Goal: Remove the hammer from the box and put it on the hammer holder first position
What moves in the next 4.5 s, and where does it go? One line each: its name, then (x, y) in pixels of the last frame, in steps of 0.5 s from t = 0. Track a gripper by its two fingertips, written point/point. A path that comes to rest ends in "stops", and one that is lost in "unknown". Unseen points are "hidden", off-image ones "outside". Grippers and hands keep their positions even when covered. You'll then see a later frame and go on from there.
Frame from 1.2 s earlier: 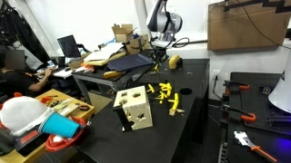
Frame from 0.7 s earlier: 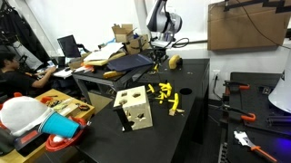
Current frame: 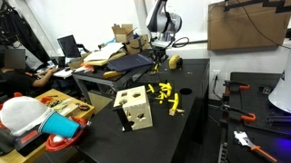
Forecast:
gripper: (158, 67)/(156, 67) (159, 69)/(157, 69) (160, 70)/(157, 69) (166, 73)/(156, 72) (166, 66)/(154, 65) (164, 54)/(152, 56) (157, 49)/(145, 51) (157, 40)/(146, 44) (157, 31)/(147, 35) (157, 29)/(147, 32)

